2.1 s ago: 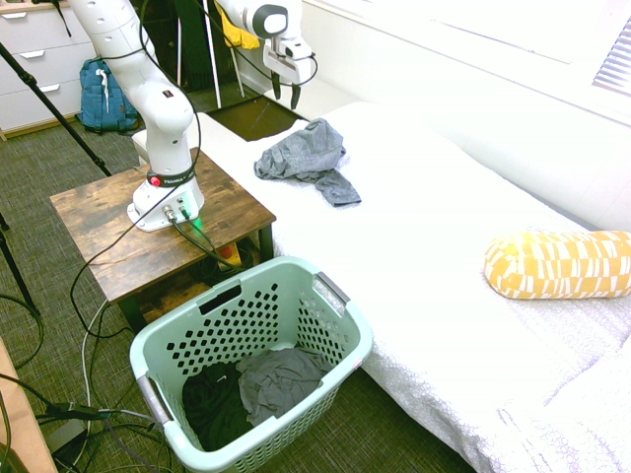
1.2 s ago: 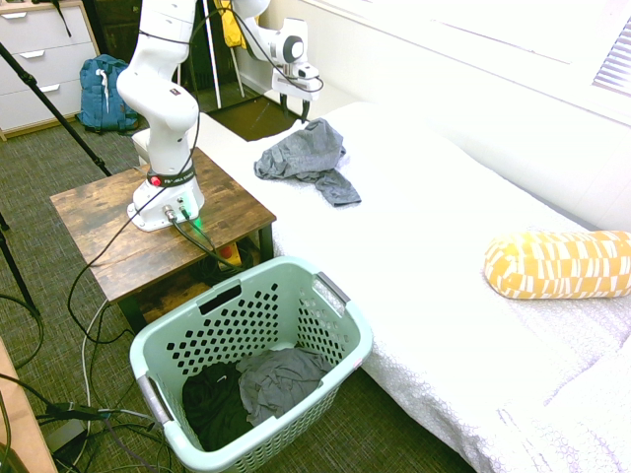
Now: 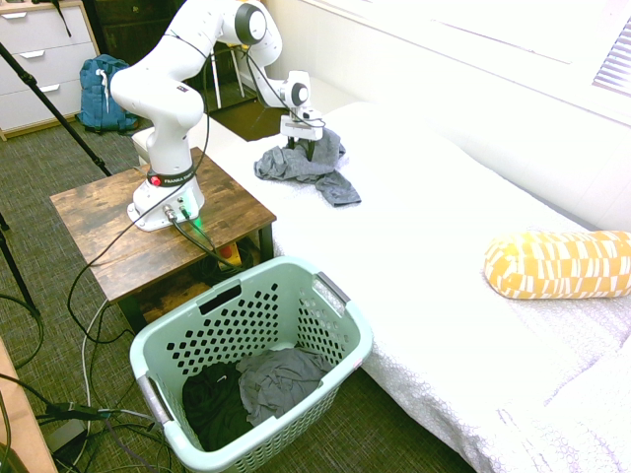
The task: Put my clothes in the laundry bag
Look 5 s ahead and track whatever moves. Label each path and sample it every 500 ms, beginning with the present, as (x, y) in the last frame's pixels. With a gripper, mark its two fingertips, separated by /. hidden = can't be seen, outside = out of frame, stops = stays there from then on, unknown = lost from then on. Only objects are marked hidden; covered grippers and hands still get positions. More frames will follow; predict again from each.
gray shirt: (309, 164) (309, 166) (308, 167) (306, 166) (307, 160) (302, 164) (284, 206) (281, 259) (290, 300) (287, 334) (277, 350)
black two-finger gripper: (291, 154)/(309, 161) (292, 155)/(305, 165) (291, 157)/(299, 166) (293, 149)/(297, 154) (305, 120)/(309, 122) (306, 99)/(311, 102) (279, 149)/(283, 153) (271, 220)/(274, 224) (291, 250)/(294, 255) (308, 237)/(314, 242) (314, 187)/(329, 190)

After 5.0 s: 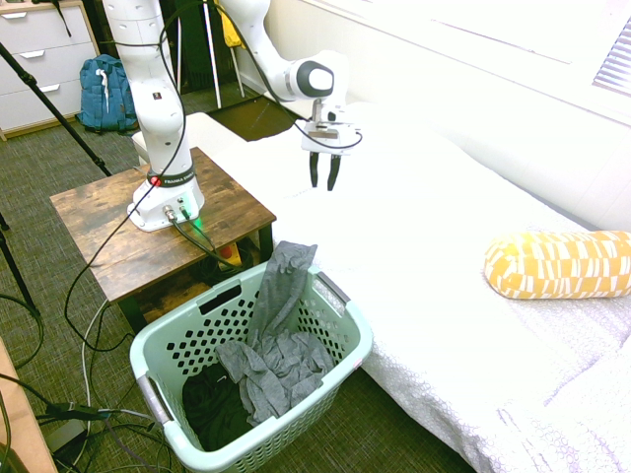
gray shirt: (277, 350) (277, 350) (277, 350) (277, 350) (277, 350) (277, 350) (276, 349) (275, 350) (276, 358) (277, 366) (277, 371)
black two-finger gripper: (314, 187)/(329, 190) (310, 210)/(321, 215) (305, 232)/(313, 239) (301, 251)/(306, 259) (301, 252)/(304, 257) (301, 253)/(303, 256) (295, 253)/(297, 256) (295, 244)/(298, 247) (323, 205)/(329, 210) (352, 167)/(361, 174) (349, 126)/(363, 134)

